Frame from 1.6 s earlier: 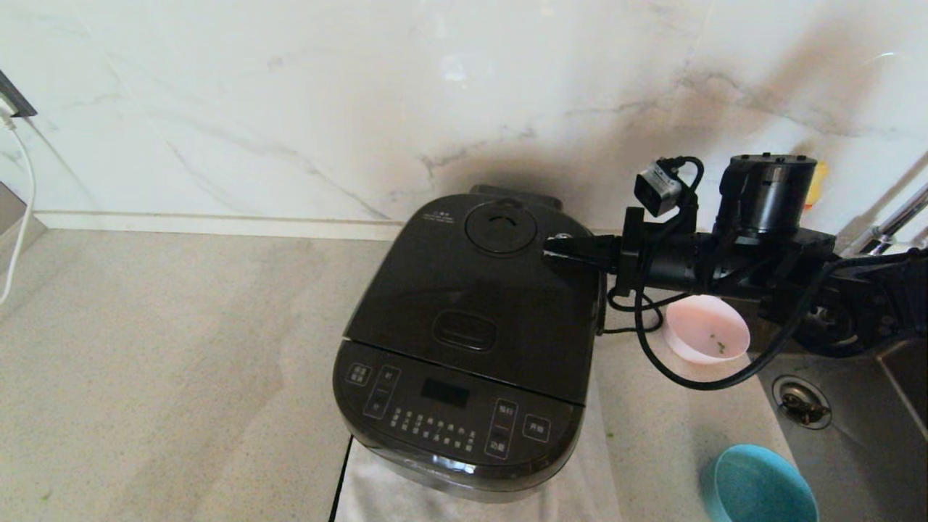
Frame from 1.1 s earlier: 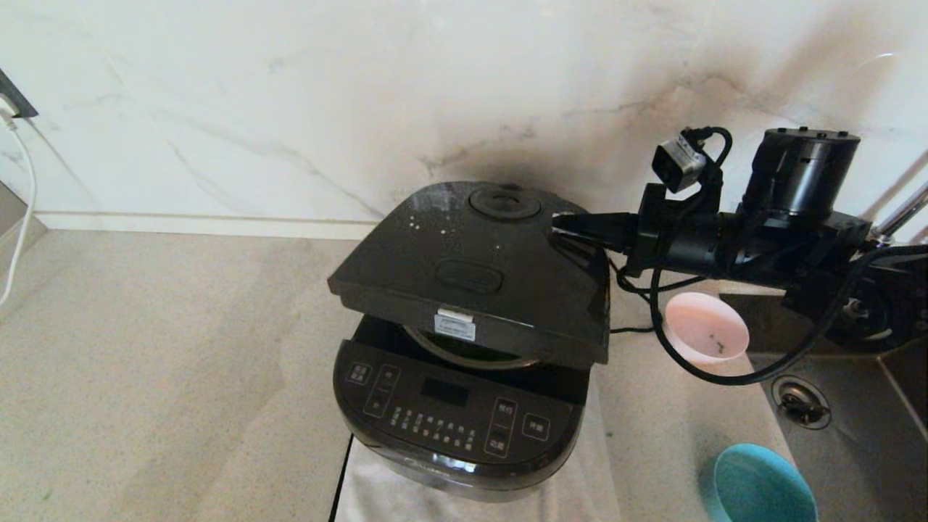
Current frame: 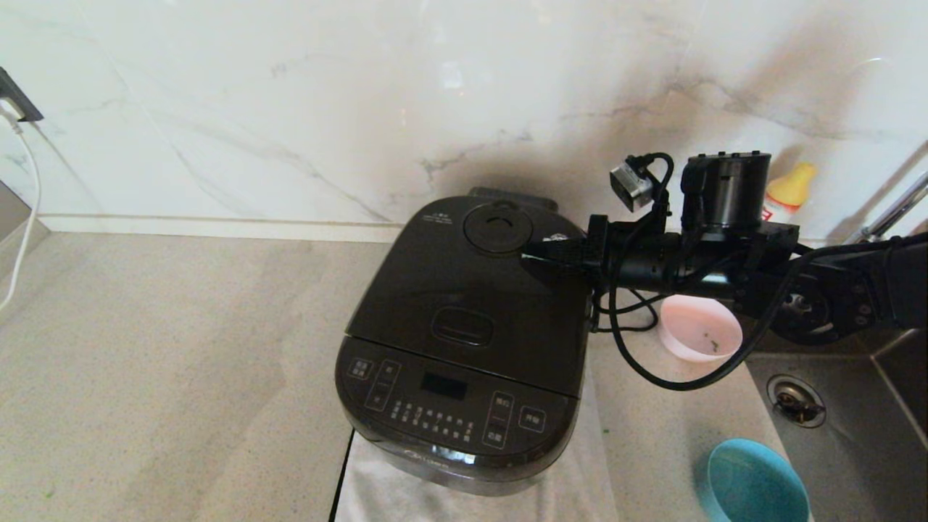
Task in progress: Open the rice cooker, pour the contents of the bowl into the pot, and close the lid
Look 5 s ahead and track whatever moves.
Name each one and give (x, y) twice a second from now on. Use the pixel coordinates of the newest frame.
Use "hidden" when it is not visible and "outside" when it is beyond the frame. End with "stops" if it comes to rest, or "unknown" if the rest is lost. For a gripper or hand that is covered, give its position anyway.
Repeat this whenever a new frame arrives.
robot's left gripper: outside outside outside outside outside outside outside outside outside (127, 175) (379, 247)
robot's right gripper: (548, 281) (544, 298) (548, 294) (562, 266) (566, 242) (565, 233) (557, 251) (561, 255) (563, 258) (545, 275) (544, 289)

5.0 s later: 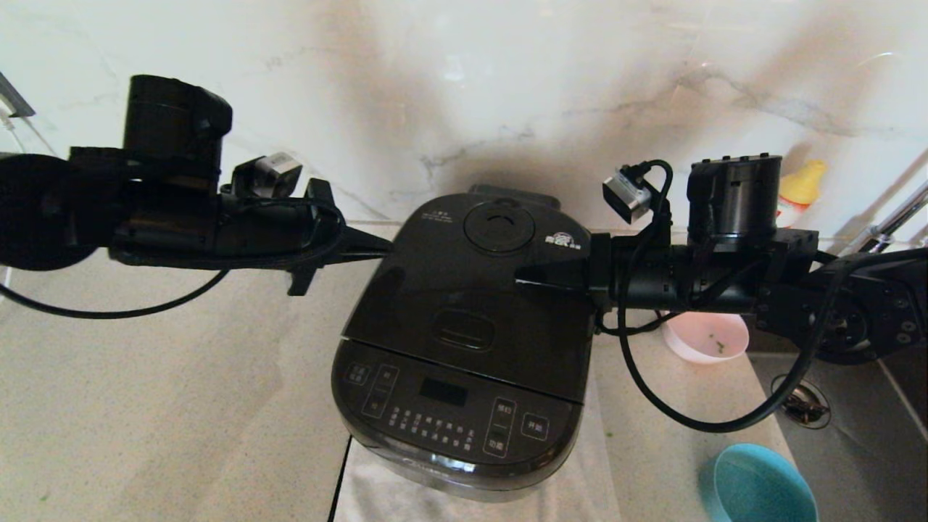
robot's left gripper: (379, 247) (404, 260) (402, 261) (357, 152) (219, 158) outside outside outside stops
robot's right gripper: (544, 289) (546, 287) (555, 277) (621, 207) (739, 180) (811, 203) (794, 248) (784, 269) (738, 381) (672, 459) (619, 476)

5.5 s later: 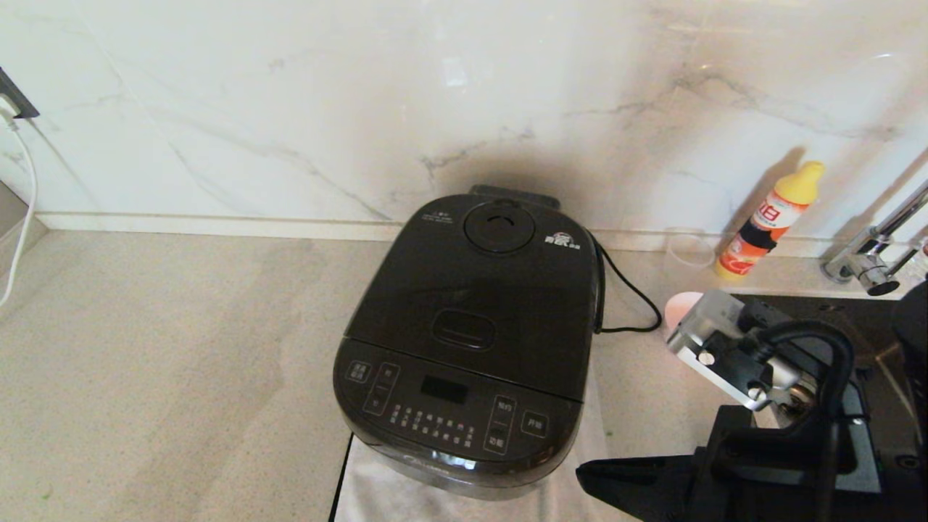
robot's right gripper: (613, 463) (611, 426) (601, 416) (591, 395) (573, 392) (566, 393) (556, 400) (548, 413) (547, 420) (549, 402) (614, 312)

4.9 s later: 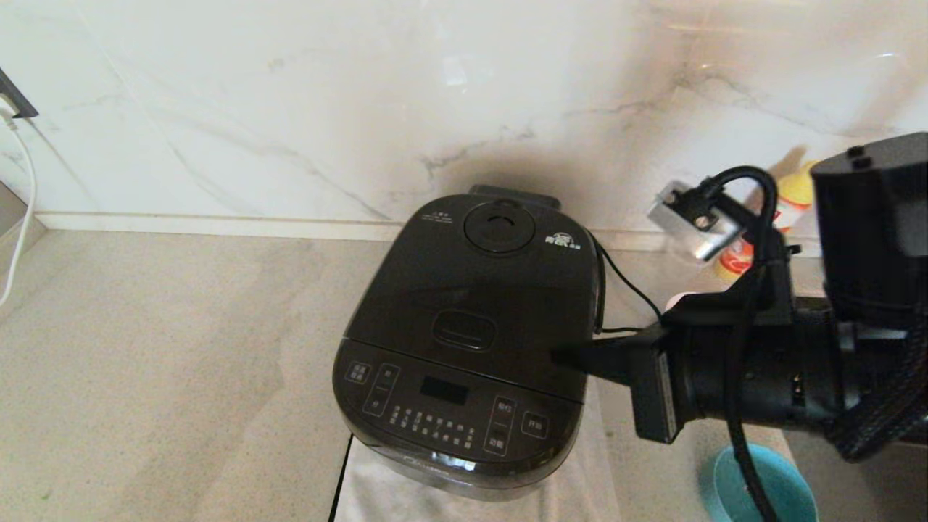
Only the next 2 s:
robot's right gripper: (582, 344) (757, 253) outside outside outside

